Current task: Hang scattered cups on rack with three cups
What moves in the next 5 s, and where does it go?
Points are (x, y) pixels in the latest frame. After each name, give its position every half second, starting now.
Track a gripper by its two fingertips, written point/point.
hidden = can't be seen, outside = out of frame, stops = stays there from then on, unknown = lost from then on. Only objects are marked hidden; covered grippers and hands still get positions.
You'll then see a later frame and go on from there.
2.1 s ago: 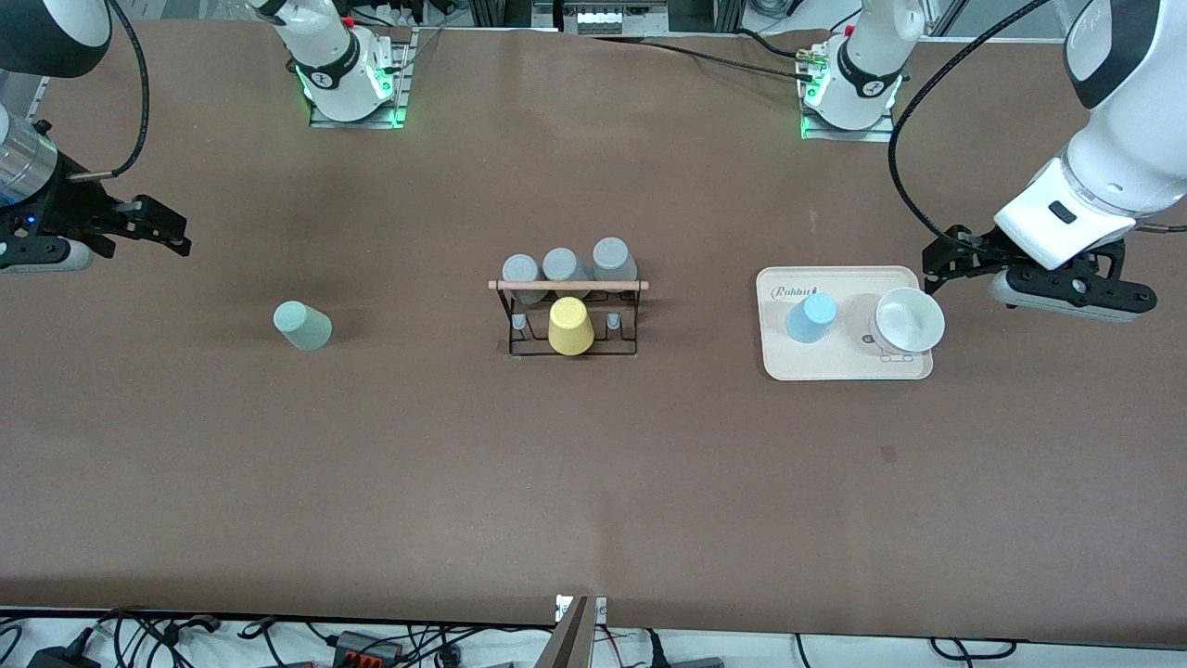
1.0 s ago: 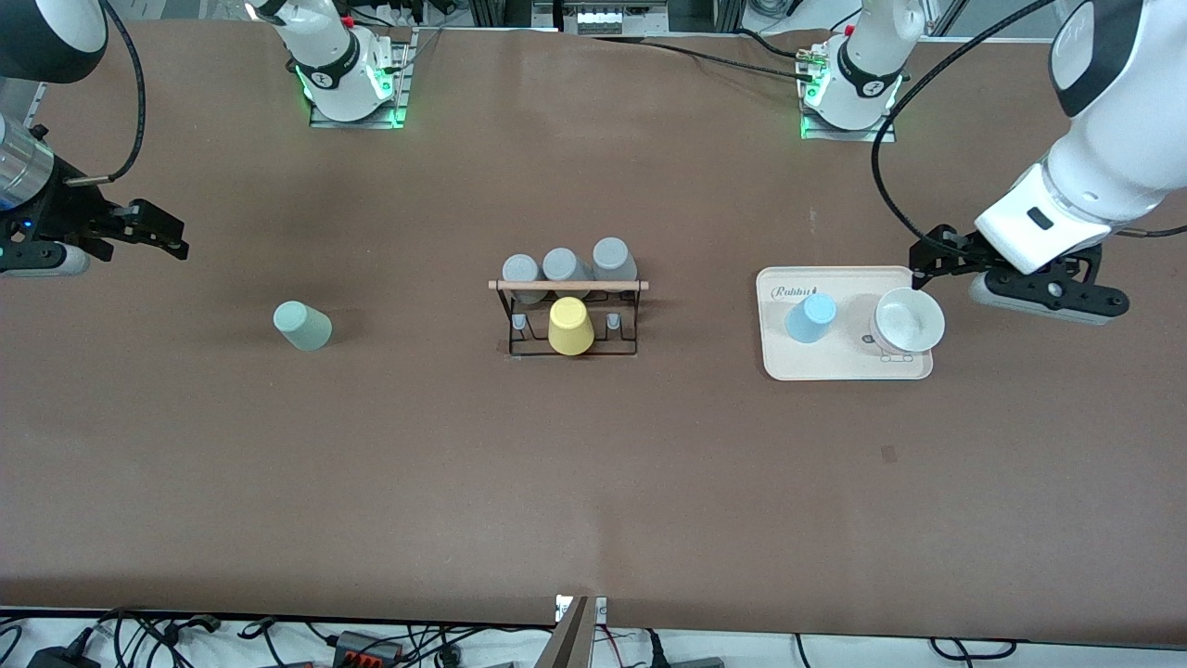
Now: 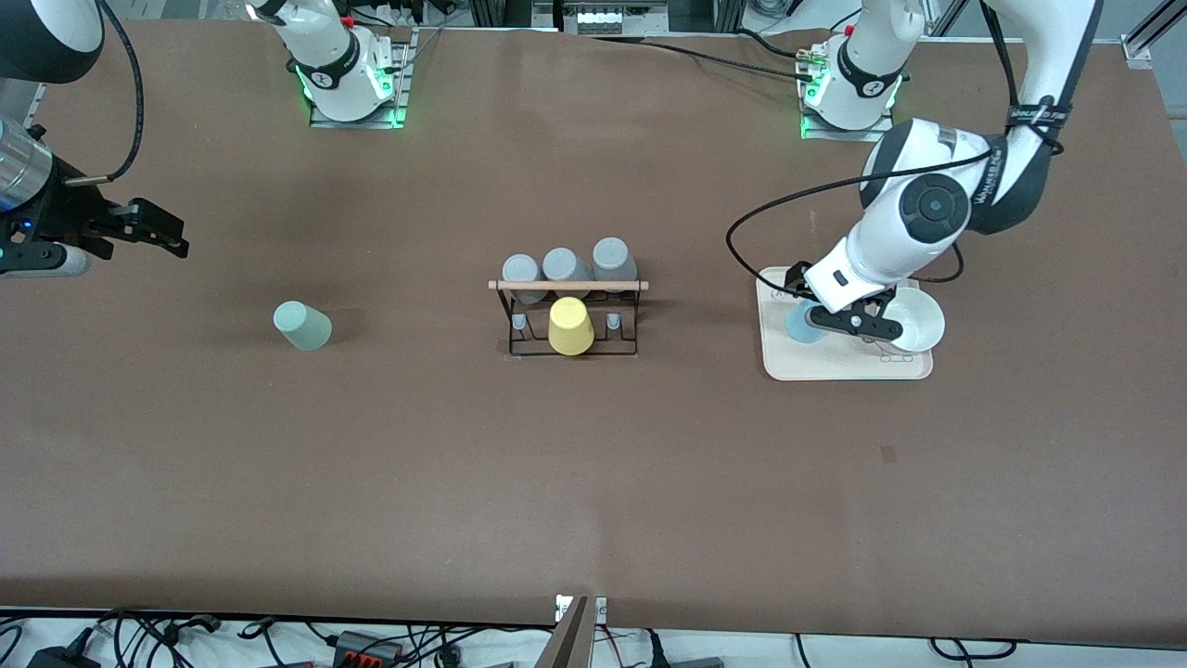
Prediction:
light blue cup: (810, 317) (810, 317) (811, 318) (814, 325) (817, 330) (821, 320) (797, 311) (772, 315) hidden hidden hidden
robot's left gripper: (797, 293)/(850, 303) (791, 299)/(841, 311) (786, 302)/(835, 316) (803, 315)/(844, 329) (805, 318)/(837, 332) (808, 307)/(844, 325) (798, 301)/(841, 318) (696, 298)/(740, 305) (622, 311)/(665, 312) (606, 318)/(647, 320) (601, 323)/(642, 326)

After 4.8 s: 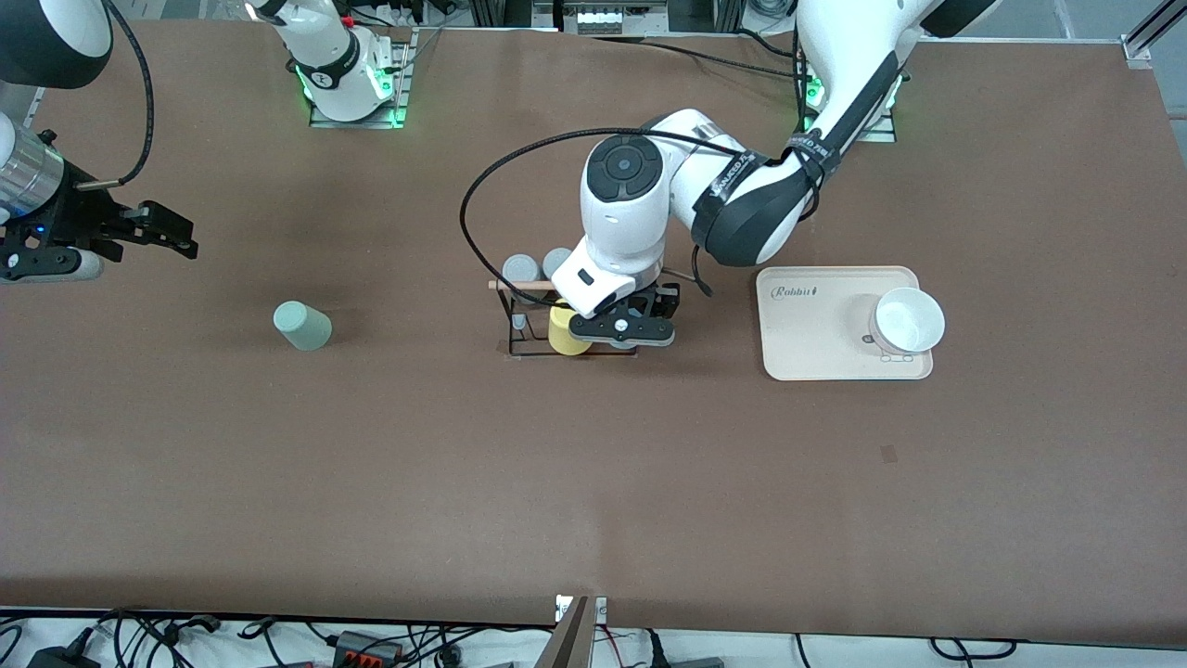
robot's left gripper: (604, 319)/(645, 321) (601, 324)/(641, 326) (598, 319)/(636, 323) (589, 325)/(627, 329) (600, 328)/(637, 333) (596, 327)/(641, 332) (619, 326)/(678, 328) (728, 305)/(794, 310) (832, 314)/(900, 331) (863, 299)/(930, 319) (906, 270)/(971, 294)
robot's right gripper: (122, 255)/(191, 252) (124, 255)/(193, 252) (124, 255)/(193, 252) (124, 255)/(193, 252) (125, 255)/(194, 253) (159, 269)/(221, 266) (206, 301)/(260, 299) (257, 337)/(306, 333) (259, 329)/(306, 330) (264, 321)/(310, 323) (269, 321)/(314, 323)

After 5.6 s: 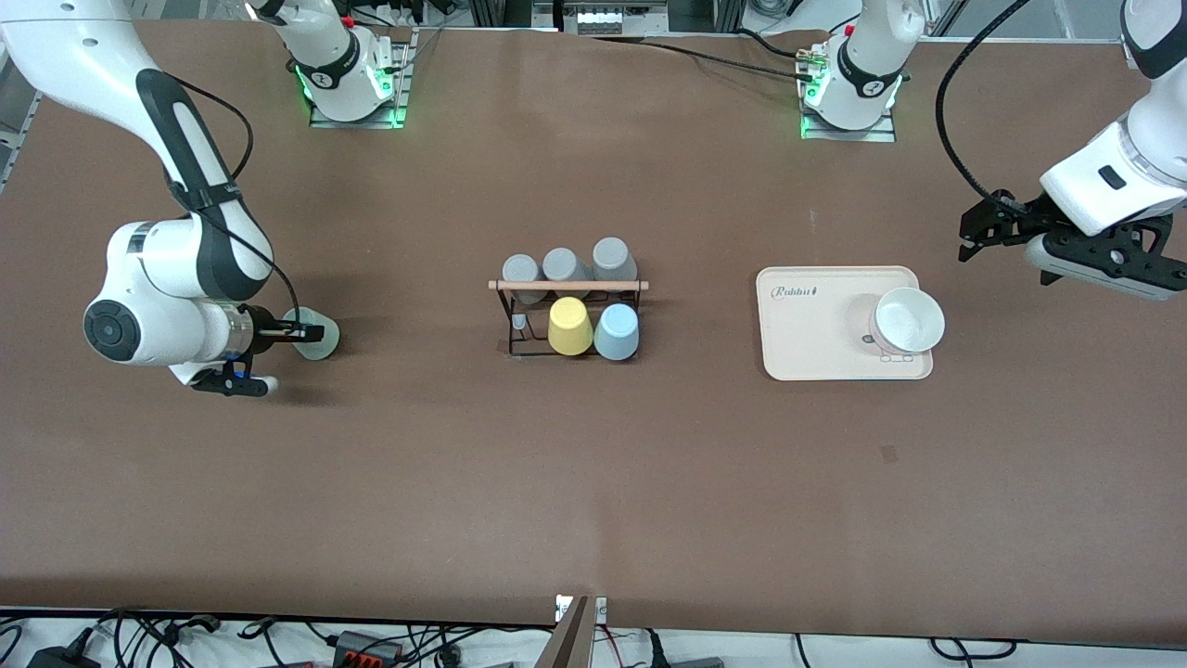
mint green cup: (312, 332) (350, 326) (453, 313) (488, 325) (504, 325) (517, 322) (525, 328) stops
robot's right gripper: (286, 327)/(317, 330) (326, 322)/(364, 319) (426, 303)/(465, 303) (461, 315)/(499, 316) (481, 311)/(519, 312) (488, 311)/(525, 313) (502, 325)/(538, 326) (493, 328)/(545, 330) (404, 354)/(458, 365) (258, 316)/(317, 329) (200, 260)/(262, 271)

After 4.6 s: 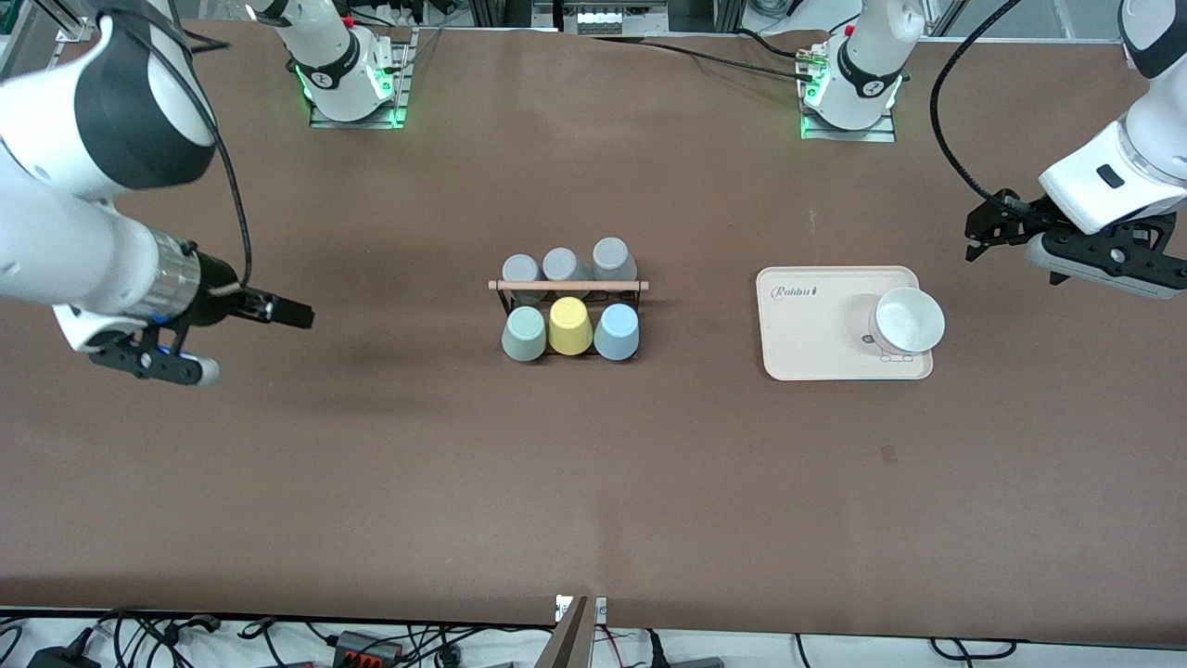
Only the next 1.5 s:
robot's right gripper: (247, 306)/(307, 320) (192, 260)/(254, 270) (170, 265)/(235, 274) (157, 261)/(223, 270)

